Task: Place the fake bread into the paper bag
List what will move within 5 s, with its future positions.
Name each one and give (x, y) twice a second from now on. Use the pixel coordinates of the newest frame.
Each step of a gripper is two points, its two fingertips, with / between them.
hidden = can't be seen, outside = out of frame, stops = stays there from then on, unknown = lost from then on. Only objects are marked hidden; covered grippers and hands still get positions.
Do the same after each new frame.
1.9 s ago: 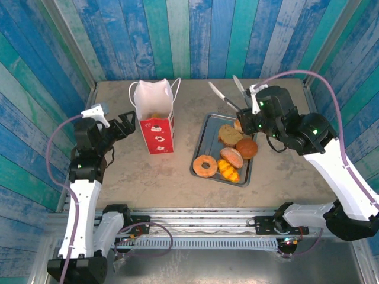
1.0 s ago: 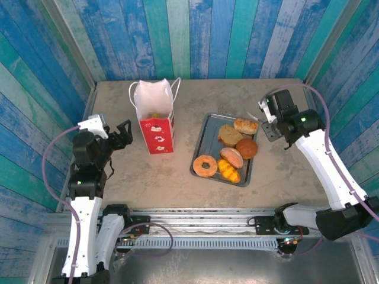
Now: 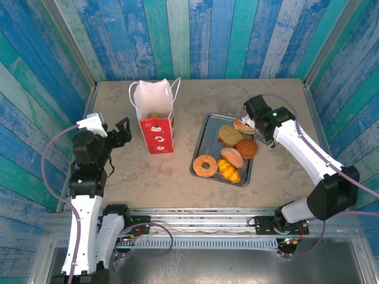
rectangular golden pastry: (246, 126) (246, 126) (245, 126) (244, 123) (232, 106) (208, 87) (173, 72) (152, 83) (156, 90) (159, 106) (161, 116)
robot's left gripper: (107, 124)/(127, 119) (107, 124)/(127, 118) (107, 124)/(127, 118) (104, 124)/(125, 118) (102, 124)/(121, 116) (113, 125)/(129, 115) (125, 111)/(136, 102) (130, 105)/(135, 101) (132, 107)/(134, 105) stops
robot's right gripper: (268, 134)/(274, 125) (267, 136)/(271, 127) (264, 136)/(268, 128) (264, 133)/(268, 127) (258, 130)/(263, 125) (245, 120)/(252, 116) (209, 114)/(215, 110) (180, 116)/(186, 113) (182, 120)/(188, 117) (181, 122)/(189, 116) (180, 119)/(189, 114)

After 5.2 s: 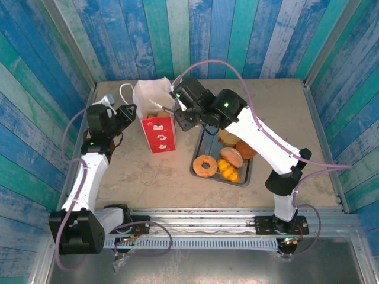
ring doughnut: (205, 166) (205, 166) (205, 166) (205, 166) (205, 166) (205, 166) (205, 165) (205, 163) (197, 150) (176, 119) (155, 88)
robot's left gripper: (131, 110)/(135, 106) (125, 109)/(135, 102) (118, 114)/(133, 105) (114, 127)/(130, 118) (112, 134)/(128, 124) (112, 134)/(128, 125) (112, 134)/(128, 125) (111, 134)/(128, 125) (111, 133)/(127, 123) (121, 121)/(136, 111) (132, 111)/(139, 104)
robot's right gripper: (178, 118)/(186, 113) (186, 106)/(195, 101) (222, 110)/(232, 106) (231, 146)/(240, 142) (218, 174)/(226, 169) (213, 177)/(220, 171) (211, 178)/(217, 171) (211, 177)/(217, 171) (213, 172)/(218, 167) (218, 148)/(223, 144) (184, 124)/(189, 121)

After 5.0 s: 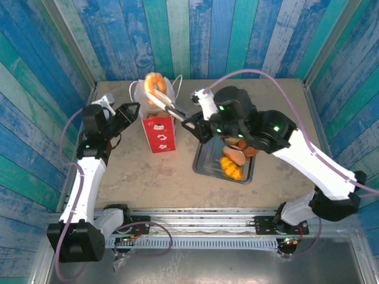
ring doughnut: (155, 88) (157, 88) (156, 99) (156, 117) stops
bread slice: (232, 134) (232, 134) (232, 134) (232, 134) (232, 134) (232, 134) (232, 134) (232, 134) (231, 134) (231, 134) (226, 125)
robot's left gripper: (132, 111)/(139, 104) (134, 109)/(138, 106) (134, 109)/(137, 106) (133, 109)/(137, 106) (132, 110)/(138, 105) (123, 115)/(135, 108) (115, 128)/(132, 121) stops
robot's right gripper: (183, 124)/(188, 120) (177, 111)/(182, 109) (173, 119)/(179, 117) (178, 119)/(186, 115) (196, 117)/(205, 113) (234, 126)/(244, 123) (241, 140)/(250, 135) (232, 141)/(239, 135) (228, 141)/(234, 135) (227, 141)/(231, 136) (228, 141)/(231, 137)

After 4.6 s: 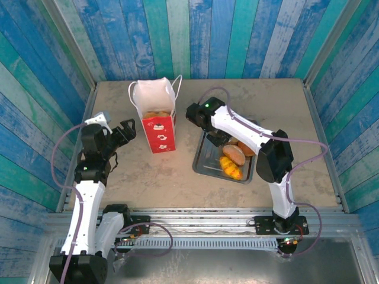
bread slice: (230, 134) (225, 122) (219, 111) (213, 99) (196, 79) (170, 68) (150, 82) (161, 98) (164, 106) stops
robot's left gripper: (116, 129)/(133, 121) (115, 130)/(132, 121) (114, 128)/(131, 120) (120, 119)/(134, 111) (130, 113)/(140, 105) (137, 109)/(142, 104) (139, 110)/(141, 108) (139, 110)/(140, 109) (139, 110)/(140, 109) (138, 111)/(140, 109) (134, 114)/(139, 110)
robot's right gripper: (227, 141)/(231, 136) (227, 140)/(231, 136) (224, 129)/(228, 126) (224, 119)/(229, 116) (223, 110)/(229, 108) (201, 105)/(205, 101) (174, 109)/(179, 106) (177, 115)/(182, 111) (176, 116)/(183, 110) (179, 112)/(187, 106) (188, 107)/(197, 102)

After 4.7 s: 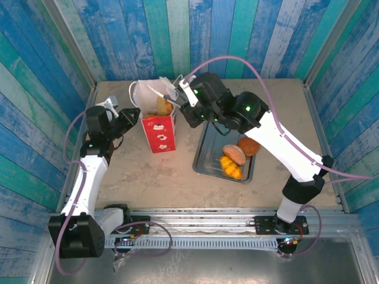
oval sugared bread roll: (234, 155) (234, 155) (234, 155) (234, 155) (234, 155) (234, 155) (234, 154) (234, 152) (223, 134) (215, 118) (195, 95)
robot's left gripper: (137, 112)/(140, 110) (131, 114)/(139, 109) (122, 117)/(135, 110) (117, 122)/(134, 115) (117, 124)/(134, 117) (117, 124)/(133, 117) (116, 125)/(133, 117) (116, 125)/(133, 118) (115, 125)/(132, 117) (118, 124)/(135, 116) (129, 120)/(140, 112)
robot's right gripper: (181, 110)/(189, 104) (196, 108)/(205, 103) (227, 121)/(237, 118) (242, 148)/(252, 145) (244, 159)/(253, 155) (243, 162)/(252, 157) (241, 161)/(249, 156) (241, 160)/(247, 156) (235, 149)/(241, 146) (230, 140)/(236, 137) (229, 123)/(235, 120)

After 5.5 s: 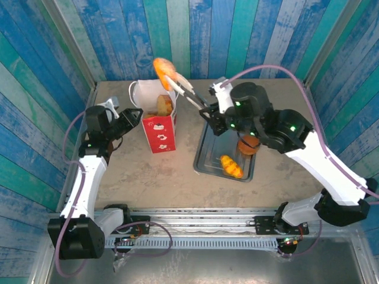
oval sugared bread roll: (166, 74) (152, 91) (159, 112) (158, 115) stops
yellow croissant: (232, 167) (232, 167) (232, 167) (232, 167) (232, 167) (232, 167) (232, 167) (231, 166) (225, 154) (210, 124) (192, 93)
robot's left gripper: (136, 115)/(142, 111) (137, 114)/(141, 111) (137, 114)/(141, 112) (136, 115)/(141, 112) (124, 117)/(135, 111) (120, 125)/(135, 117) (120, 126)/(136, 118) (120, 126)/(135, 118) (120, 126)/(136, 117) (126, 122)/(140, 113) (136, 117)/(149, 111)
robot's right gripper: (201, 112)/(206, 109) (179, 117)/(185, 113) (180, 121)/(187, 115) (179, 116)/(187, 111) (213, 116)/(223, 113) (240, 159)/(250, 157) (240, 175)/(250, 172) (240, 178)/(249, 174) (239, 172)/(246, 169) (229, 147)/(235, 145) (220, 126)/(226, 123)

